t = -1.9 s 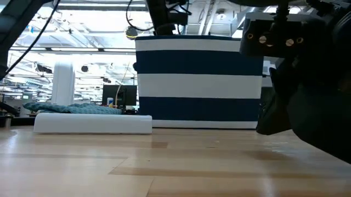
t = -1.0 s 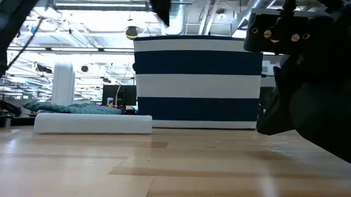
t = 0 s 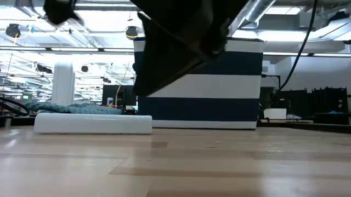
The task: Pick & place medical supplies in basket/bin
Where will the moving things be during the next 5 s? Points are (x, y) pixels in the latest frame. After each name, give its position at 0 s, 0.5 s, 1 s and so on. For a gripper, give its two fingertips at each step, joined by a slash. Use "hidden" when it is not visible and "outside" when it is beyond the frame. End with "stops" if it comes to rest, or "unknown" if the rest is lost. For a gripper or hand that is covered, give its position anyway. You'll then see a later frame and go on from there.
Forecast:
robot's left gripper: (86, 17)/outside (75, 49)/(67, 30) (69, 73)/(59, 55) (69, 75)/(60, 56) (71, 83)/(64, 67) (68, 94)/(63, 82) (53, 105)/(47, 96) (45, 109)/(37, 102) (55, 105)/(48, 99) (71, 95)/(64, 92) (78, 92)/(69, 90)
robot's right gripper: (139, 95)/(139, 95) (133, 116)/(133, 116) (142, 91)/(142, 91) (164, 85)/(164, 85) (162, 86)/(162, 86) (145, 101)/(145, 101) (158, 106)/(158, 106) (163, 108)/(163, 108) (163, 109)/(163, 109) (161, 107)/(161, 107) (160, 107)/(160, 107)

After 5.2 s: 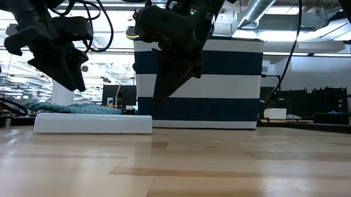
white and blue weekly pill organizer: (93, 124) (93, 124) (93, 124) (93, 124) (93, 124) (93, 124) (93, 124) (93, 124) (97, 124) (98, 125) (101, 125)
robot's left gripper: (84, 89)/(76, 89) (90, 86)/(87, 87) (86, 89)/(83, 89) (87, 93)/(82, 93) (81, 109)/(72, 110) (84, 108)/(75, 108) (85, 108)/(74, 108) (86, 108)/(75, 109) (89, 118)/(76, 119) (82, 129)/(70, 127) (83, 128)/(74, 127)

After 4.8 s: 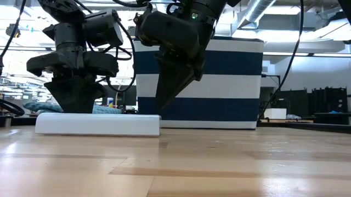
white and blue weekly pill organizer: (98, 125) (105, 125) (109, 124) (113, 123) (114, 122) (113, 120) (110, 119) (109, 119) (109, 119) (107, 119) (105, 118)
robot's left gripper: (81, 129)/(72, 127) (86, 128)/(79, 127) (89, 128)/(83, 126) (91, 127)/(85, 125) (90, 127)/(84, 124) (89, 127)/(83, 123) (86, 125)/(81, 119) (85, 125)/(79, 119) (85, 125)/(80, 118) (85, 125)/(80, 118) (84, 124)/(78, 116)
robot's right gripper: (158, 107)/(158, 107) (158, 71)/(158, 71) outside (222, 3)/(222, 3) (204, 57)/(212, 65) (198, 80)/(207, 83) (180, 127)/(183, 107) (176, 123)/(179, 105) (166, 124)/(166, 107) (163, 129)/(162, 112) (162, 130)/(160, 112)

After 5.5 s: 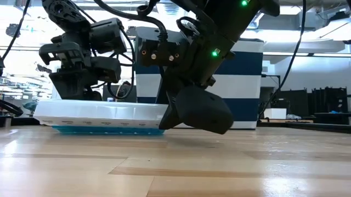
white and blue weekly pill organizer: (103, 118) (103, 117) (101, 115) (99, 113) (100, 110) (104, 99) (109, 79) (115, 56) (121, 33) (138, 12) (166, 0)
robot's left gripper: (82, 124)/(76, 115) (83, 123)/(77, 115) (81, 123)/(75, 114) (80, 122)/(74, 113) (83, 122)/(75, 111) (88, 106)/(80, 97) (92, 89)/(84, 79) (99, 59)/(92, 48) (101, 40)/(94, 30) (95, 23)/(89, 14) outside
robot's right gripper: (162, 130)/(158, 111) (160, 127)/(157, 111) (153, 119)/(151, 104) (151, 115)/(150, 102) (152, 111)/(151, 98) (151, 103)/(151, 91) (155, 94)/(155, 83) (172, 95)/(168, 83) (168, 34)/(166, 24) outside outside

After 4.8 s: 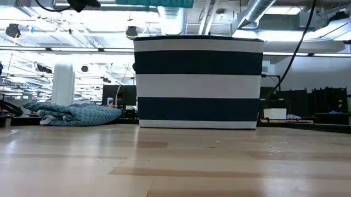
white and blue weekly pill organizer: (149, 0) (192, 0) (192, 33) hidden hidden hidden hidden hidden hidden hidden hidden
robot's left gripper: (97, 8)/outside outside outside outside outside outside outside outside outside (95, 20)/(94, 9) (95, 38)/(94, 27)
robot's right gripper: outside outside (213, 27)/(212, 28) (204, 59)/(203, 62) (204, 79)/(204, 83) (206, 74)/(207, 78) (203, 33)/(205, 36) outside outside (257, 3)/(257, 12) (269, 19)/(266, 28)

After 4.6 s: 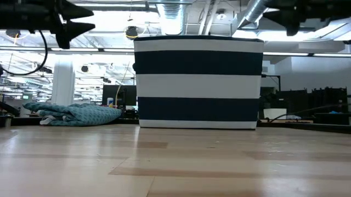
robot's left gripper: (94, 24)/(93, 13) (96, 42)/(95, 32) (97, 49)/(95, 38) (96, 64)/(93, 53) (93, 64)/(87, 53) stops
robot's right gripper: (261, 6)/(260, 14) (268, 28)/(266, 37) (266, 57)/(266, 64) (271, 54)/(268, 62) (280, 52)/(273, 60) stops

